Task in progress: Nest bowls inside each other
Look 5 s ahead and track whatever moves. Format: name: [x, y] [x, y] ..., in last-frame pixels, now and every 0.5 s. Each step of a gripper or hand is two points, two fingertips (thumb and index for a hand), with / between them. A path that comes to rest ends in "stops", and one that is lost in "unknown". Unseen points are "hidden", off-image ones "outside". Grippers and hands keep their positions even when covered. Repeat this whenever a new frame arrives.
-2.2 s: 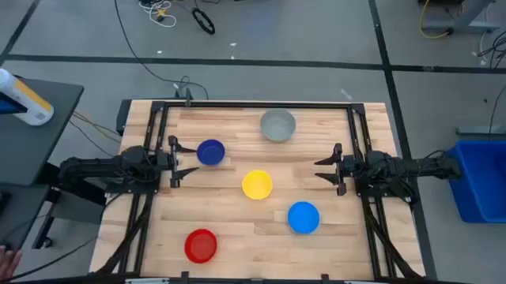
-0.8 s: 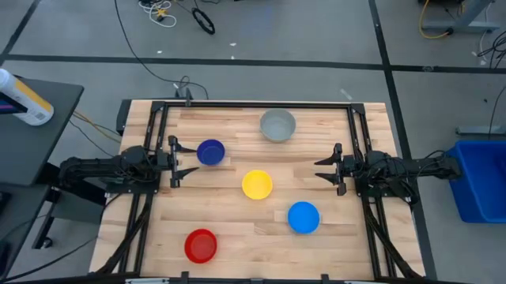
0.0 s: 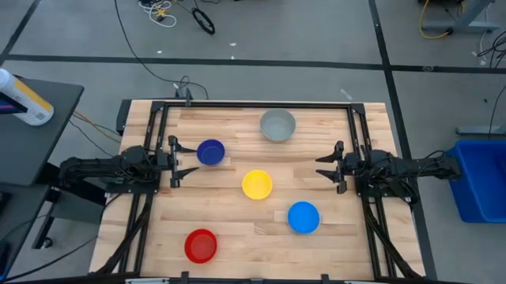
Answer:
light blue bowl: [304, 218] [304, 218] [304, 218] [303, 217] [303, 216] [302, 214] [295, 190] [280, 138] [275, 125] stops
robot's left gripper: [198, 151]/[199, 167] [198, 153]/[199, 169] [199, 155]/[199, 169] [202, 160]/[201, 173] stops
robot's right gripper: [315, 171]/[315, 161] [316, 159]/[317, 151] [312, 177]/[313, 170] [312, 198]/[312, 192] [312, 210]/[312, 204] [312, 207]/[312, 206] [295, 180]/[295, 180] [290, 123]/[290, 123] [279, 116]/[279, 116] [289, 124]/[289, 124] [282, 124]/[285, 120]

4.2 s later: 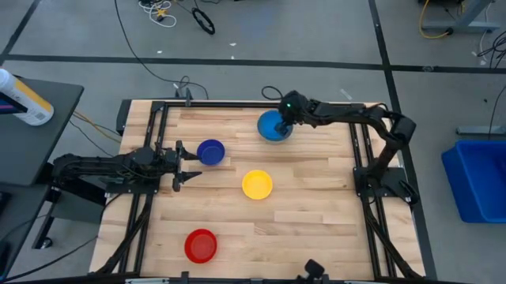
yellow bowl: [257, 185] [257, 185] [257, 185] [257, 185] [257, 185] [258, 185] [258, 185] [267, 147] [279, 128] [281, 130] [281, 132]
robot's right gripper: [284, 116]/[284, 116] [287, 125]/[288, 123] [275, 127]/[278, 122] [265, 168]/[267, 160] [266, 176]/[268, 168] [265, 180]/[267, 172] [264, 174]/[264, 174] [273, 134]/[273, 134] [289, 115]/[289, 115] [290, 124]/[290, 124] [287, 127]/[291, 122]

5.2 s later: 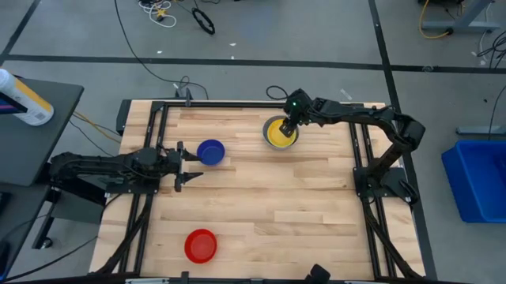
dark blue bowl: [210, 152] [210, 152] [210, 152] [210, 152] [210, 152] [210, 152] [218, 151] [237, 145] [262, 137] [285, 130] [284, 129]
robot's left gripper: [204, 160]/[204, 173] [204, 159]/[204, 173] [204, 159]/[204, 173] [202, 151]/[205, 164] [206, 157]/[211, 169] [217, 163]/[221, 174] [224, 164]/[225, 165] [243, 155]/[243, 156] [264, 148]/[264, 148] [291, 142]/[291, 143] [287, 140]/[287, 140]
robot's right gripper: [285, 122]/[291, 115] [286, 119]/[286, 119] [290, 122]/[290, 122] [262, 141]/[264, 136] [262, 171]/[263, 162] [275, 181]/[276, 173] [298, 176]/[299, 168] [312, 179]/[312, 172] [319, 178]/[319, 171] [318, 177]/[318, 170] [319, 182]/[318, 175]

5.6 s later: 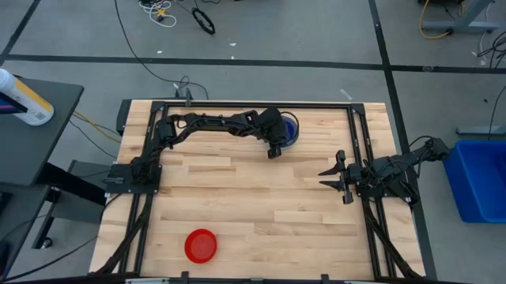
red bowl: [201, 246] [201, 246] [201, 246] [201, 246] [201, 246] [216, 227] [235, 202] [255, 178] [265, 158] [273, 140] [277, 130]
robot's left gripper: [286, 138]/[286, 144] [268, 150]/[268, 163] [227, 195]/[227, 208] [208, 220]/[209, 233] [205, 222]/[206, 235] [206, 228]/[206, 231] [211, 224]/[211, 224] [251, 174]/[251, 174] [266, 119]/[266, 119] [280, 115]/[280, 115] [274, 117]/[274, 117]

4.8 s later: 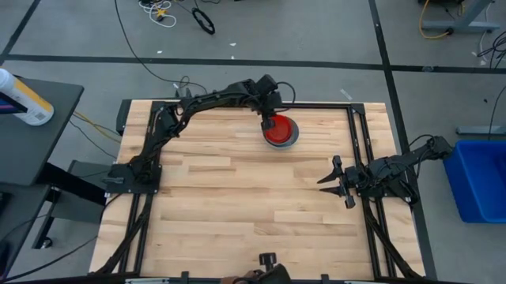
human hand: [245, 281]/[256, 272] [247, 282]/[258, 275] [252, 277]/[259, 262] [253, 277]/[259, 263] [256, 282]/[260, 275] outside outside outside outside outside outside
robot's left gripper: [276, 116]/[276, 116] [277, 115]/[278, 118] [279, 103]/[282, 114] [278, 108]/[282, 116] [281, 102]/[282, 111] [259, 120]/[259, 131] [219, 149]/[218, 159] [209, 163]/[209, 174] [198, 170]/[196, 181] [196, 170]/[194, 181] [198, 157]/[197, 168]

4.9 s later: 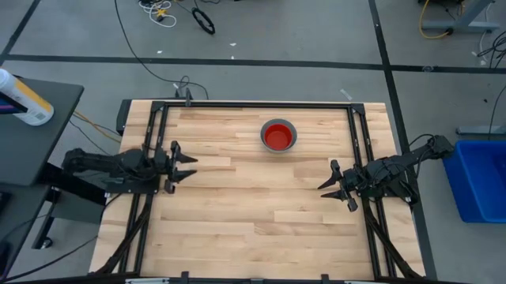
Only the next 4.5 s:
robot's right gripper: [321, 196]/[318, 189] [320, 196]/[318, 188] [319, 189]/[316, 182] [314, 180]/[313, 173] stops

